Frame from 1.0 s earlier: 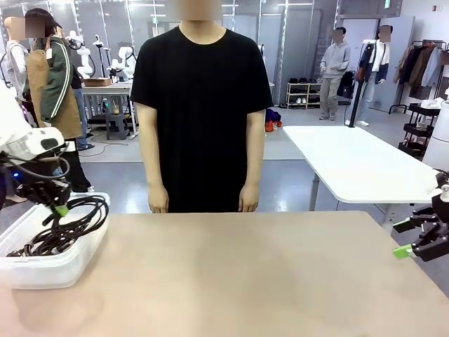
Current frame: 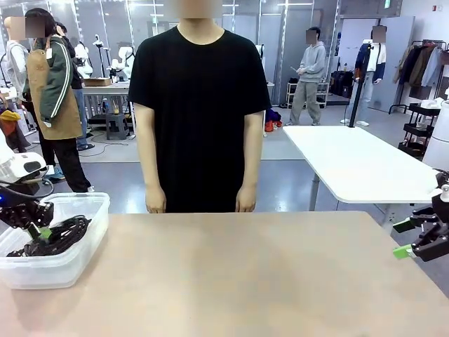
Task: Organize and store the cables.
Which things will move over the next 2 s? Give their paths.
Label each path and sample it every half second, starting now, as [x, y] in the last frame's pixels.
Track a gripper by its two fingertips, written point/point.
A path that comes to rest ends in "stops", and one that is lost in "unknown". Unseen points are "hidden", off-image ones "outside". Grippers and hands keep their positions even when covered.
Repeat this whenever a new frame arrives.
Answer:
robot's left gripper: [50, 235]/[31, 237] [55, 227]/[24, 230] stops

